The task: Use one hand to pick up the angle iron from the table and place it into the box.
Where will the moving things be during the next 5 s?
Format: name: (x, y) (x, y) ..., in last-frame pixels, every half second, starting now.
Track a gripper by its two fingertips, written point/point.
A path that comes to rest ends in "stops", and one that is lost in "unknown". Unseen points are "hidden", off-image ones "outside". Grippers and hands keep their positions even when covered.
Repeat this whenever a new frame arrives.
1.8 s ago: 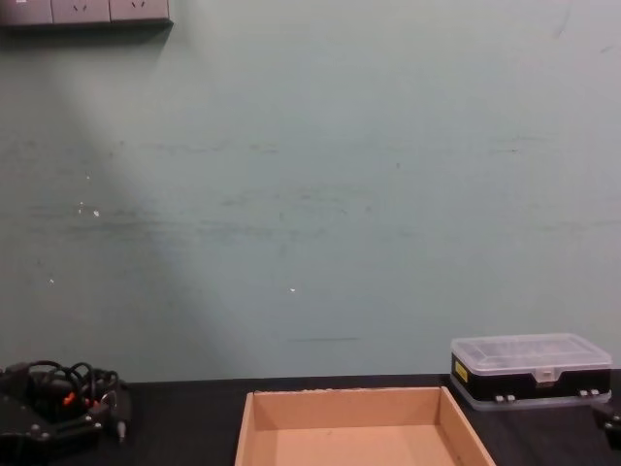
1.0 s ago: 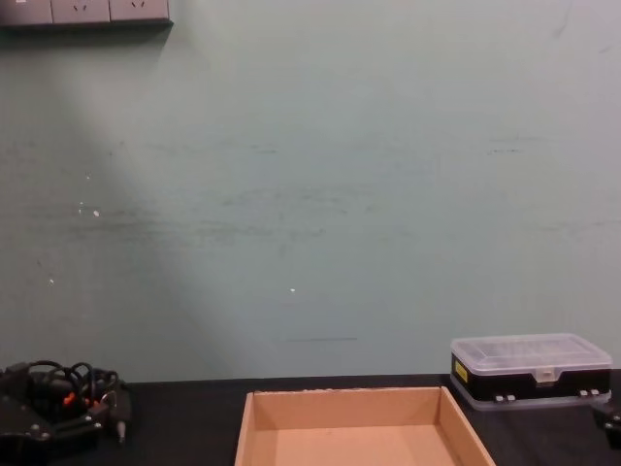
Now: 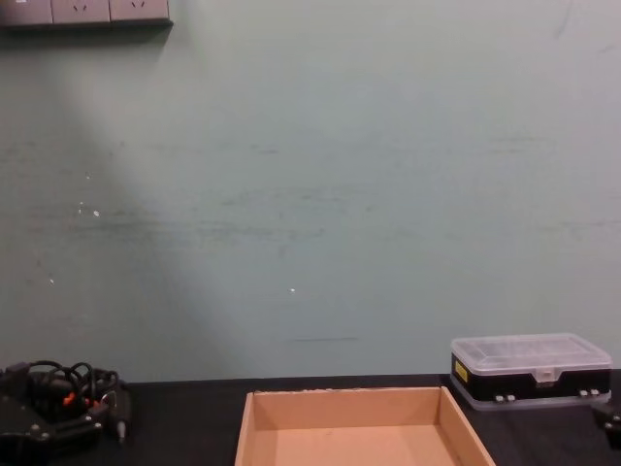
robot's right gripper: (601, 416)/outside (604, 397)/outside (605, 330)/outside (590, 314)/outside (573, 384)/(575, 314) outside/(558, 438) outside outside outside outside outside

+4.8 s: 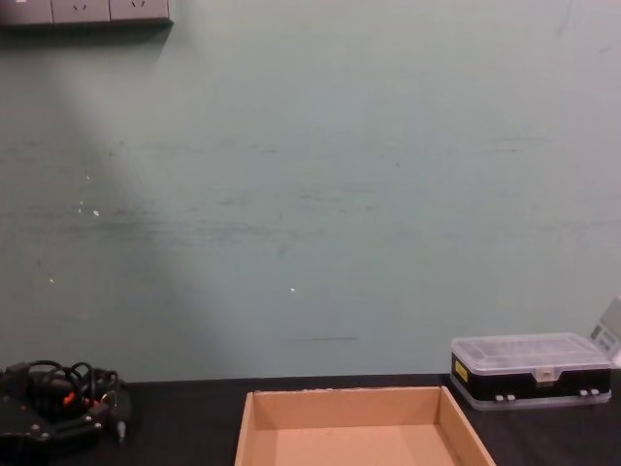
grey metal angle bracket: hidden hidden hidden hidden hidden (436, 335) (423, 401) (431, 449) hidden hidden hidden
robot's right gripper: outside outside outside outside (451, 448)/(456, 410) (426, 353)/(439, 327) (410, 421)/(422, 394) outside/(431, 438) outside/(433, 443) outside/(438, 417) (414, 450)/(442, 390)

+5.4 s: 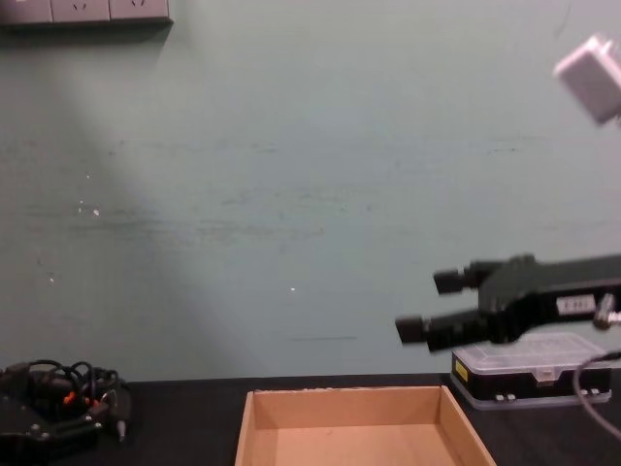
robot's right gripper: (403, 331)/(438, 283) (394, 317)/(425, 260) (390, 448)/(413, 364) outside outside outside outside outside outside outside (300, 418)/(318, 383)

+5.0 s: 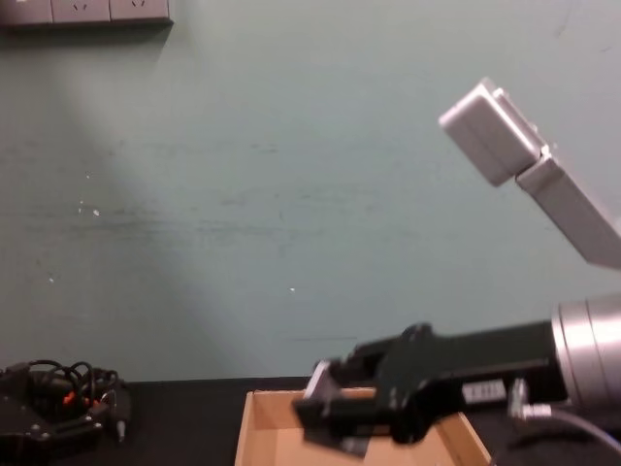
grey metal angle bracket: (332, 414) (373, 391) (380, 422) (377, 433) (377, 438) (378, 443) stops
robot's right gripper: (300, 418)/(318, 383) (346, 389)/(365, 363) (355, 424)/(373, 398) (351, 433)/(369, 408) (345, 447)/(378, 401) (343, 445)/(380, 392) (344, 386)/(385, 336) (378, 313)/(423, 262) (401, 362)/(436, 299) (406, 464)/(419, 378) outside

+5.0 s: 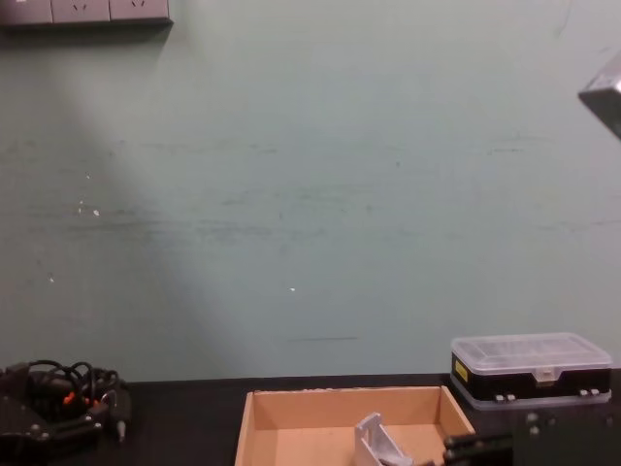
grey metal angle bracket: hidden hidden hidden hidden hidden hidden hidden hidden (333, 382) (327, 410) (323, 450)
robot's right gripper: outside outside outside outside outside outside outside outside (336, 389)/(354, 357) (329, 415)/(346, 386) (323, 457)/(341, 426)

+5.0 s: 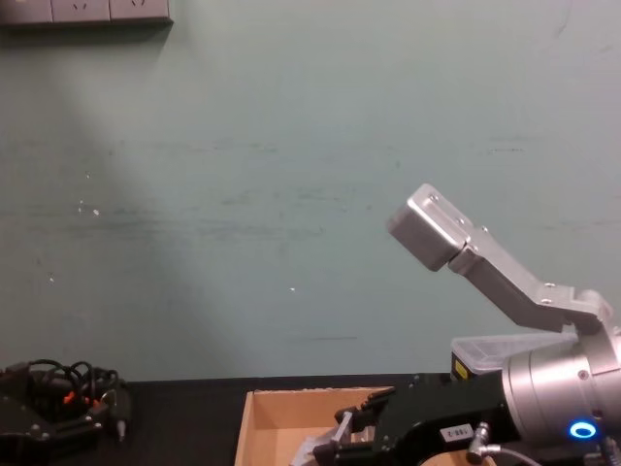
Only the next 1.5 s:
grey metal angle bracket: (323, 450) (335, 463) stops
robot's right gripper: (323, 457)/(341, 426) outside/(346, 428) (315, 447)/(356, 386) (397, 328)/(449, 279)

